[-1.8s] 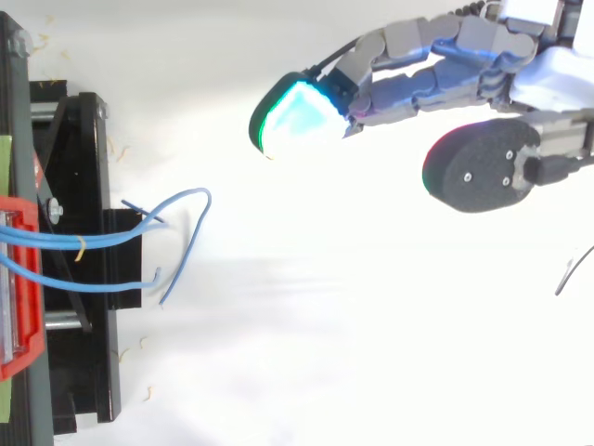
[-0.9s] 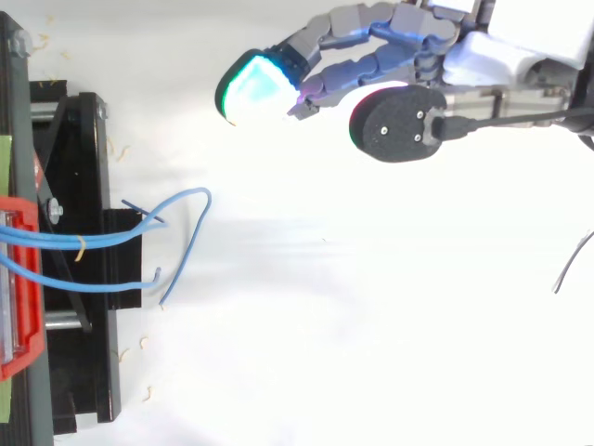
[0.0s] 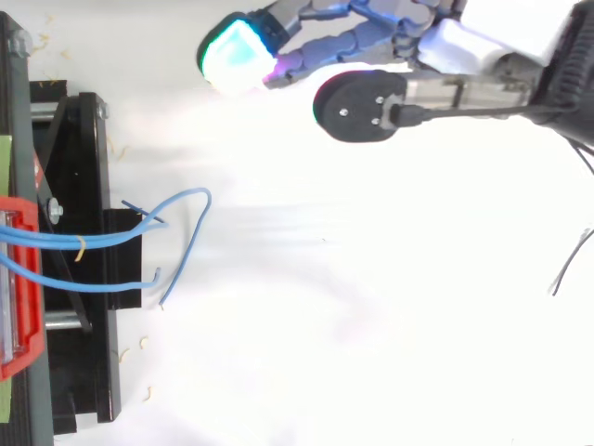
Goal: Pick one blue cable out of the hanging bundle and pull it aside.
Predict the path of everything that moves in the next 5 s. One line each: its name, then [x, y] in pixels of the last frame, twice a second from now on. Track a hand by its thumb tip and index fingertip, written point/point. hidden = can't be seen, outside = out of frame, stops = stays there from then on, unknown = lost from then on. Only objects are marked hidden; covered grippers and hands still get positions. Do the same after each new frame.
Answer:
blue cable with yellow band: [134, 230] [134, 230] [134, 233] [134, 241] [135, 249] [132, 263] [124, 288] [119, 302] [117, 312] stops
blue cable with dark bent tip: [97, 234] [97, 234] [99, 237] [102, 244] [105, 251] [107, 265] [108, 289] [108, 303] [105, 313] stops
curved blue cable with short hook: [85, 286] [85, 286] [85, 286] [87, 287] [88, 287] [90, 295] [92, 315] [93, 328] [92, 337] stops
five-fingered robot hand: [317, 100]/[219, 82] [198, 180]/[126, 152] [175, 255]/[106, 220] [154, 272]/[93, 239] [133, 290]/[80, 258] [117, 311]/[72, 281] [106, 334]/[71, 308] [101, 345]/[69, 323] [104, 347]/[76, 332] [106, 346]/[83, 336] [108, 347]/[86, 336]

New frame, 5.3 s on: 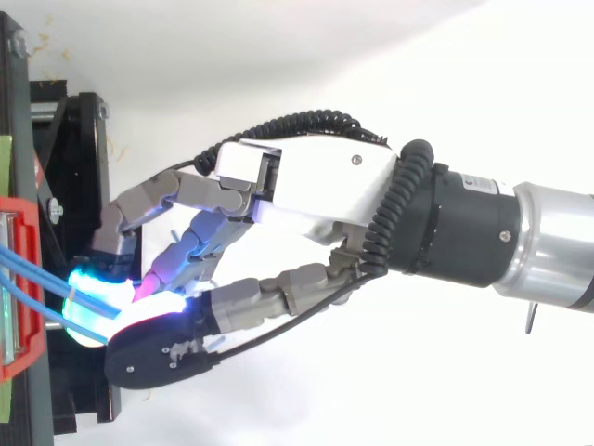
blue cable with yellow band: [121, 312] [124, 315] [127, 312] [129, 309] [131, 302] [136, 282] [139, 266] [141, 255] [142, 244] [142, 263] [141, 271]
blue cable with dark bent tip: [108, 314] [110, 313] [112, 310] [113, 306] [116, 301] [122, 289] [125, 274] [128, 259] [129, 248] [128, 263] [128, 271]
curved blue cable with short hook: [96, 336] [97, 338] [98, 337] [99, 337] [100, 332] [102, 327] [104, 323] [105, 315] [101, 300] [98, 308] [96, 317]
five-fingered robot hand: [110, 349]/[86, 336] [118, 364]/[94, 341] [124, 369]/[94, 340] [129, 374]/[94, 340] [126, 360]/[98, 336] [123, 334]/[103, 331] [125, 325]/[109, 327] [128, 315]/[122, 318] [142, 285]/[136, 296] [137, 301]/[125, 303] [130, 319]/[124, 315]

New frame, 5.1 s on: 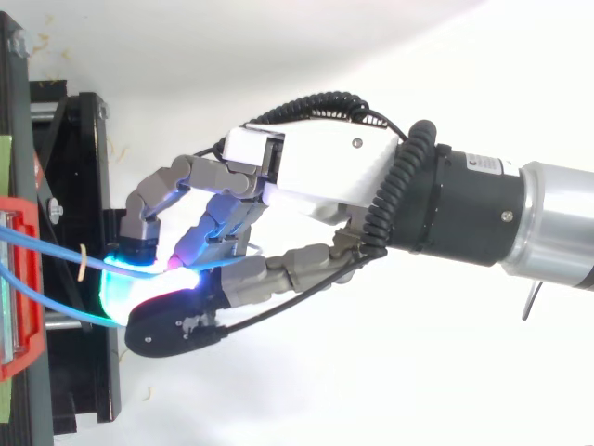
blue cable with yellow band: [141, 273] [143, 257] [144, 251] [145, 236] [147, 218] [147, 208] [147, 197] [153, 183] [153, 175] stops
blue cable with dark bent tip: [128, 272] [129, 257] [130, 250] [131, 237] [132, 221] [132, 211] [132, 202] [134, 192] [133, 181] stops
curved blue cable with short hook: [96, 319] [90, 310] [88, 306] [87, 304] [86, 303] [86, 302] [85, 301] [86, 300] [84, 289] stops
five-fingered robot hand: [129, 322]/[123, 317] [112, 300]/[120, 301] [120, 301]/[126, 296] [125, 284]/[130, 282] [128, 261]/[133, 266] [126, 256]/[127, 260] [124, 251]/[121, 254] [103, 201]/[128, 239] [131, 202]/[132, 214] [120, 199]/[129, 215] [108, 189]/[130, 217]

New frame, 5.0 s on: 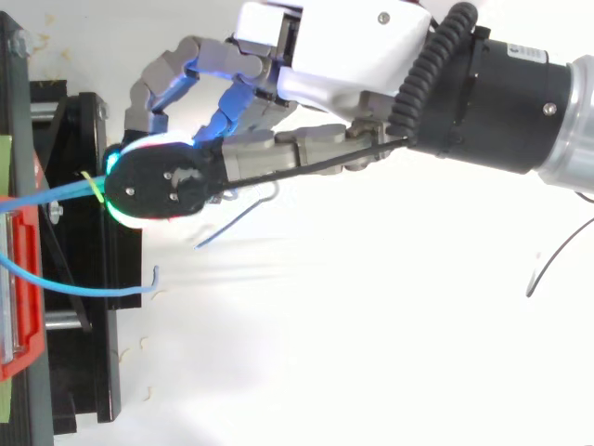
blue cable with yellow band: [153, 175] [153, 180] [153, 194] [153, 213] [153, 231] [154, 243] [154, 246] [155, 248] [157, 249] [158, 245] [159, 236]
blue cable with dark bent tip: [133, 186] [133, 190] [135, 199] [135, 217] [135, 235] [136, 246] [137, 248] [138, 250] [139, 253] [140, 256] [143, 256]
five-fingered robot hand: [108, 189]/[130, 217] [112, 197]/[126, 215] [125, 209]/[133, 214] [133, 239]/[137, 236] [141, 268]/[141, 259] [147, 286]/[144, 272] [150, 284]/[147, 271] [152, 282]/[150, 269] [157, 288]/[150, 271] [158, 295]/[145, 274] [147, 286]/[139, 273]

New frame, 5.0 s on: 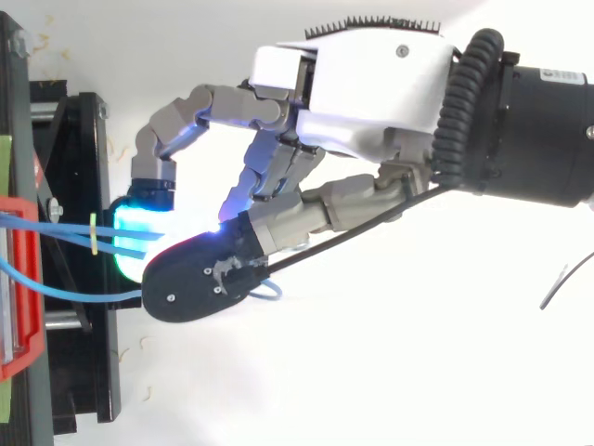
blue cable with yellow band: [159, 236] [159, 233] [159, 230] [161, 229] [167, 234] [165, 236] [164, 240] [166, 230] [167, 206] stops
blue cable with dark bent tip: [143, 256] [142, 251] [141, 246] [141, 244] [146, 251] [145, 250] [144, 253] [145, 251] [148, 230] [147, 233] [146, 236]
five-fingered robot hand: [147, 286]/[139, 273] [152, 283]/[141, 269] [158, 279]/[142, 265] [158, 273]/[143, 262] [140, 264]/[146, 266] [148, 268]/[150, 266] [170, 287]/[156, 267] [199, 302]/[153, 263] [161, 229]/[155, 238] [187, 244]/[161, 236] [212, 260]/[167, 233]

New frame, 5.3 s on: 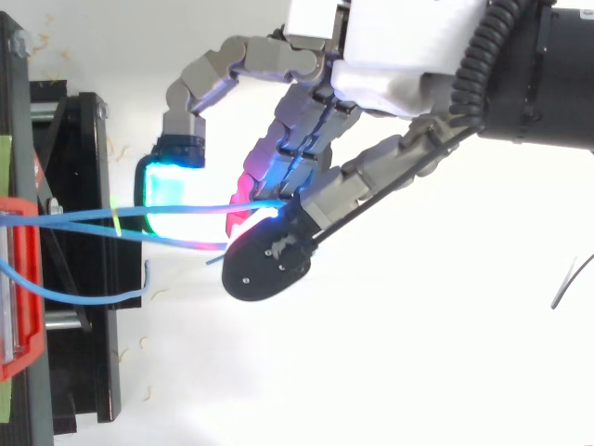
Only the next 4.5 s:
blue cable with yellow band: [167, 210] [168, 209] [171, 213] [175, 224] [177, 254] [172, 291] [167, 306] [162, 321] stops
blue cable with dark bent tip: [145, 238] [99, 219] [93, 218] [97, 215] [102, 209] stops
curved blue cable with short hook: [82, 299] [82, 299] [82, 300] [81, 303] [77, 316] [74, 331] [74, 333] stops
five-fingered robot hand: [227, 269]/[171, 231] [195, 242]/[180, 231] [186, 223]/[192, 232] [194, 248]/[199, 241] [212, 283]/[210, 278] [232, 325]/[221, 327] [233, 344]/[217, 346] [233, 364]/[213, 364] [234, 368]/[213, 366] [235, 371]/[212, 367]

